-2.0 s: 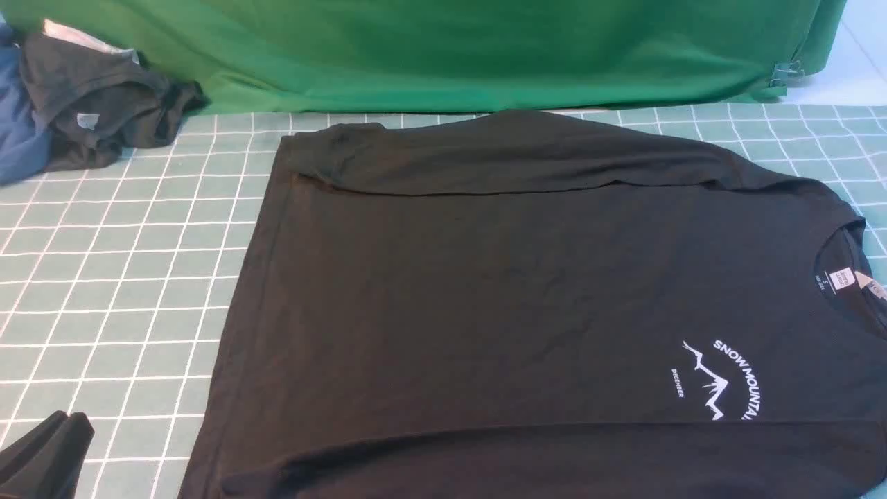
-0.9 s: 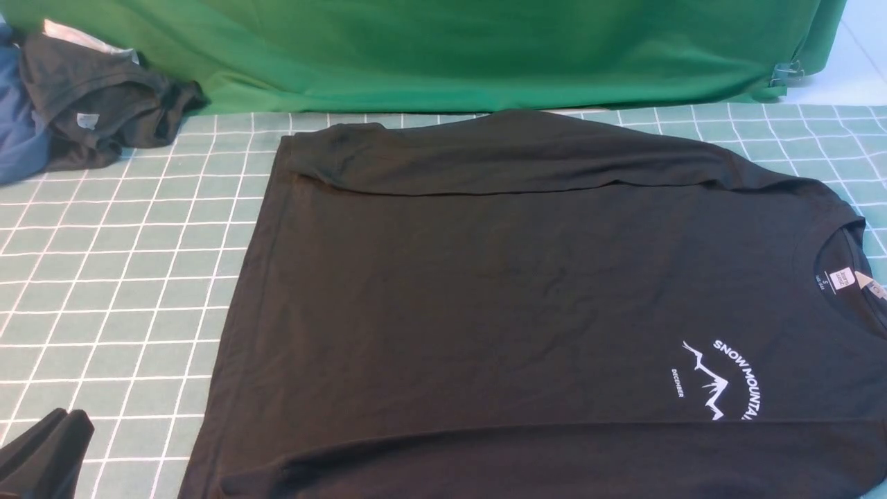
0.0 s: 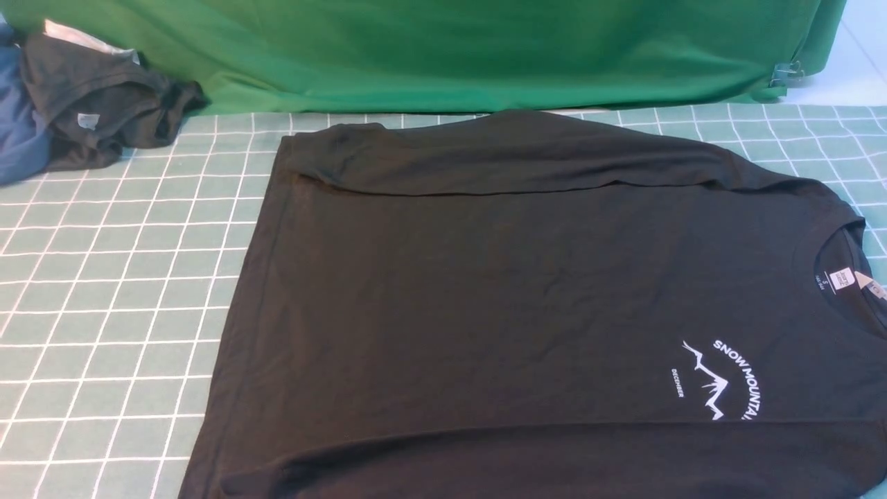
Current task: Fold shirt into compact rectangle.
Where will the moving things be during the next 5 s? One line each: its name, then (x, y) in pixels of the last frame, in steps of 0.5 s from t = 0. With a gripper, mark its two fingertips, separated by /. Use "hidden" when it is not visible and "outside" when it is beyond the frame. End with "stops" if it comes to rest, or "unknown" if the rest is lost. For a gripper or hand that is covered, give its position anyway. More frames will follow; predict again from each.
dark long-sleeve shirt: (527, 322) (527, 322) (527, 322) (527, 322) (527, 322) (527, 322) (527, 322) (526, 320) (521, 314) (516, 308) (515, 307)
robot's left gripper: outside (108, 342)/(113, 342) (173, 427)/(177, 427) (215, 481)/(221, 483) (215, 452)/(269, 471) (228, 475)/(291, 495) (250, 475)/(283, 488) (261, 414)/(263, 415) (267, 253)/(269, 254) (252, 243)/(255, 244) (247, 215)/(277, 225)
robot's right gripper: outside outside outside outside outside (864, 419)/outside (854, 394)/outside (850, 385)/outside (847, 377)/outside (845, 377)/outside (839, 375)/outside

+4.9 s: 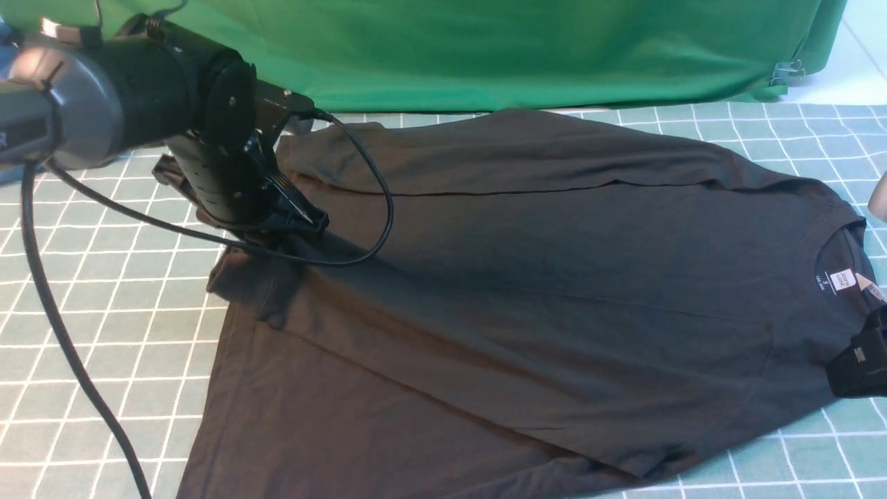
robot's left gripper: (255, 236)/(273, 243) (227, 156)/(270, 158) (259, 164)/(298, 165) (280, 195)/(315, 197) (284, 190)/(287, 190) (241, 238)/(244, 238) (213, 240)/(240, 245) (244, 106)/(300, 103) (280, 158)/(328, 154) (299, 172)/(328, 168) (299, 124)/(301, 124)
robot's right gripper: (839, 375)/outside (838, 375)/(886, 374) (838, 373)/(886, 371) (837, 373)/(886, 371) (837, 373)/(886, 371) (837, 372)/(885, 370) (835, 363)/(882, 361) (832, 357)/(880, 354) (832, 357)/(879, 355) (832, 359)/(880, 356) (835, 371)/(882, 367)

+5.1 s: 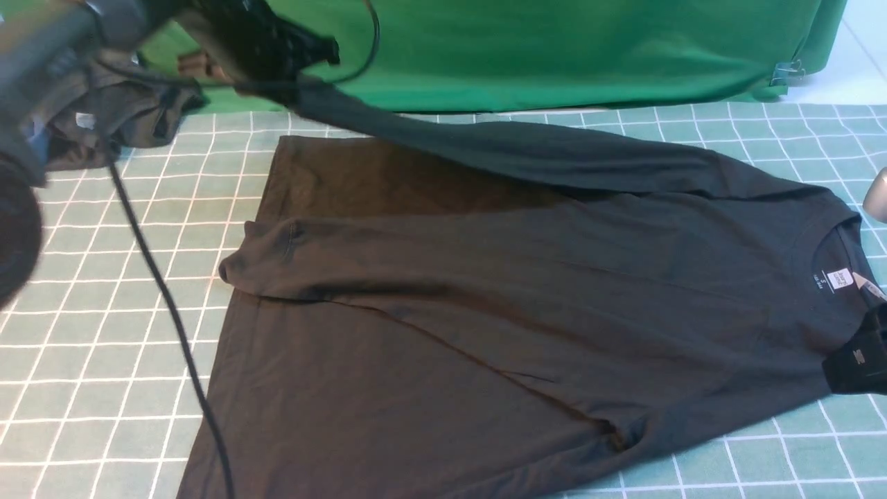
dark long-sleeve shirt: (511, 305) (507, 313) (504, 317) (504, 317) (503, 318) (500, 321) (487, 327) (480, 330) (488, 324) (493, 254) (489, 229)
robot's left gripper: (290, 95)/(292, 95) (271, 181)/(274, 181) (259, 357)/(264, 357) (177, 460)/(241, 455) outside outside (115, 496)/(116, 496) (121, 485)/(123, 485) (143, 423)/(145, 423) (188, 214)/(190, 214) (212, 129)/(213, 129)
robot's right gripper: (836, 371)/(882, 367) (852, 338)/(864, 336) (855, 333)/(858, 332) (854, 333)/(859, 332) (849, 322)/(856, 320) outside (845, 381)/outside (797, 406)/(861, 407) (828, 396)/(834, 396) (852, 259)/(858, 258) (795, 245)/(801, 246)

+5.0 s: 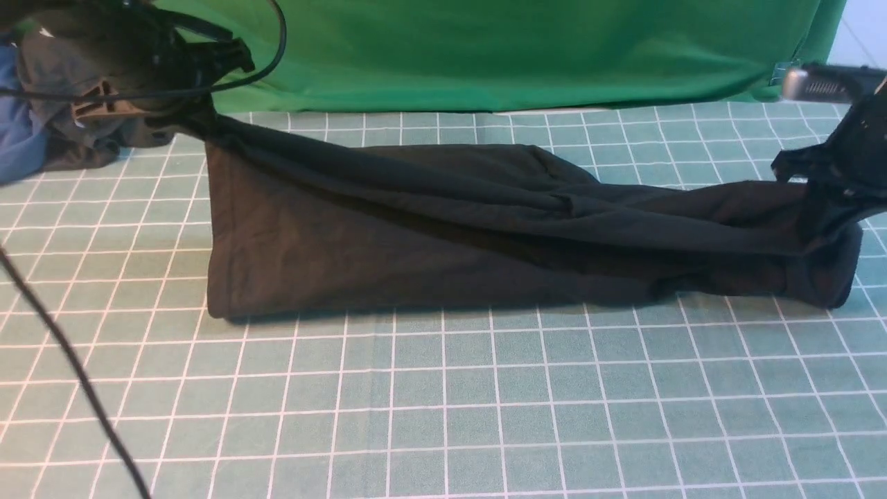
dark long-sleeve shirt: (489, 229) (493, 227) (492, 223) (492, 220) (495, 223) (498, 228) (501, 232) (504, 237) (507, 242) (510, 247) (513, 251)
robot's left gripper: (212, 129)/(213, 129) (235, 141)/(237, 140) (239, 118)/(241, 117) (239, 109)/(240, 109) (219, 85)/(251, 71) (203, 168)/(239, 161) (216, 227)/(236, 226) (221, 272)/(287, 265) (259, 279)/(273, 278) (229, 252)/(243, 252) (229, 253)/(243, 253)
robot's right gripper: (795, 245)/(801, 246) (760, 180)/(799, 184) (695, 213)/(699, 213) (652, 178)/(655, 178) (654, 159)/(658, 158) (763, 111)/(768, 110) (768, 149)/(774, 148) (768, 149)/(774, 148) outside (820, 261)/(875, 270) (796, 293)/(823, 297)

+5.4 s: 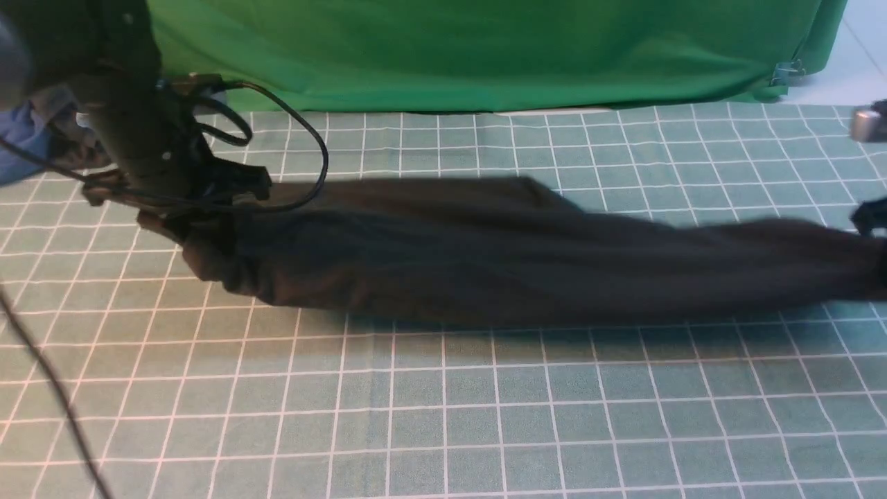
dark long-sleeve shirt: (516, 255) (471, 368) (470, 374) (470, 380) (469, 387) (469, 393) (468, 399) (468, 405) (467, 411) (467, 417) (466, 423)
robot's left gripper: (205, 251)/(221, 250) (117, 456)/(137, 455) (84, 464)/(113, 462) (20, 420)/(103, 416) (140, 354)/(149, 352) (148, 346)/(149, 346) (150, 338)/(151, 338) (156, 334)/(157, 334) (158, 325)/(159, 325) (147, 303)/(149, 303) (167, 332)/(179, 331)
robot's right gripper: outside outside outside outside (780, 343)/(784, 342) (488, 352)/(510, 330) (454, 407)/(475, 378) (468, 389)/(469, 387) (475, 325)/(476, 323) (485, 351)/(508, 316) (607, 229)/(609, 226)

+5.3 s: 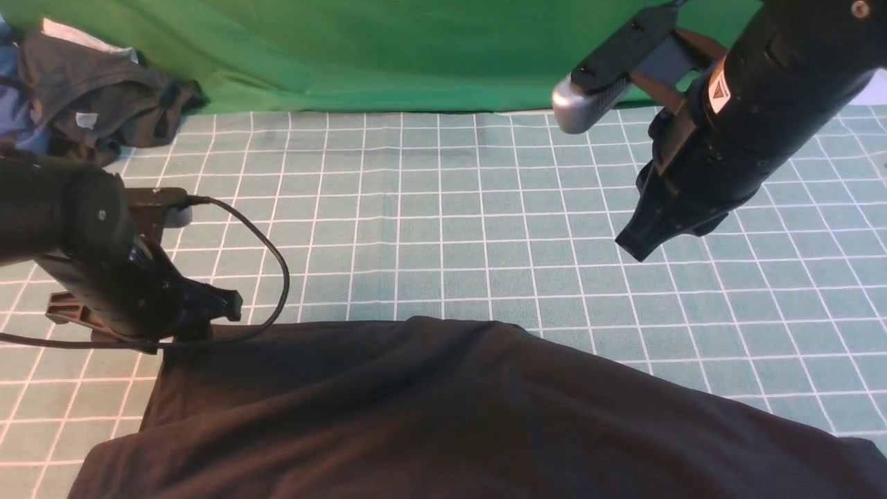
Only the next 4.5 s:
robot's left gripper: (161, 344)/(204, 344) (179, 349)/(202, 349) (176, 309)/(178, 309) (176, 302)/(179, 303) (166, 272)/(200, 270) (312, 431)/(312, 431) (307, 450)/(307, 450) stops
robot's right gripper: (642, 237)/(644, 235) (636, 225)/(639, 223) (625, 211)/(628, 208) (625, 212)/(629, 207) (700, 238)/(709, 233) (536, 369)/(562, 341) (536, 358)/(538, 355) (534, 342)/(539, 338) (516, 374)/(539, 355) (531, 350)/(534, 347)

